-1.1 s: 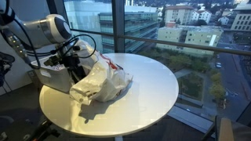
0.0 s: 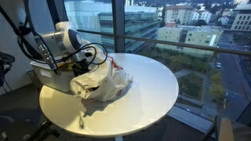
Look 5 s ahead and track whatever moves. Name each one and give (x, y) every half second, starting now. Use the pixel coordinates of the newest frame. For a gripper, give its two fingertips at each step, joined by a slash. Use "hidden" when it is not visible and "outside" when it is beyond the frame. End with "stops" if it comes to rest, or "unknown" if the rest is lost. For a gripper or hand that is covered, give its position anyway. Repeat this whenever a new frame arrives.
white plastic bag: (101, 75) (102, 74) (103, 74) (102, 74) (102, 74) (102, 73) (103, 72) (102, 71) (101, 72) (100, 73) (93, 73)
black bowl: hidden hidden hidden hidden hidden hidden hidden (103, 72) (95, 69) (86, 65) (75, 63)
gripper: (94, 87)/(84, 86) (97, 89)/(84, 88) (98, 91)/(88, 92) (95, 92)/(93, 92) (94, 91)/(93, 91) (97, 84)/(96, 85) (100, 74)/(99, 74) (98, 67)/(97, 67) (88, 62)/(87, 62) (79, 61)/(78, 61) (68, 57)/(67, 56)

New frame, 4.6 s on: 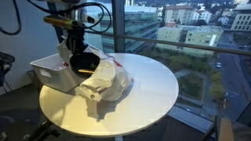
white plastic bag: (100, 73) (92, 73) (86, 76) (83, 81) stops
black bowl: (85, 65) (72, 62) (67, 64) (73, 66) (89, 46) (101, 26) (95, 30) (89, 34) (82, 44) (77, 52) hidden
gripper: (77, 60)/(76, 60) (65, 56)/(65, 55) (53, 56)/(52, 56) (62, 68)/(61, 68) (77, 55)/(77, 55) (93, 31)/(93, 32) (94, 26)/(93, 26) (81, 31)/(80, 31) (69, 44)/(68, 44) (63, 52)/(62, 52) (62, 57)/(59, 57)

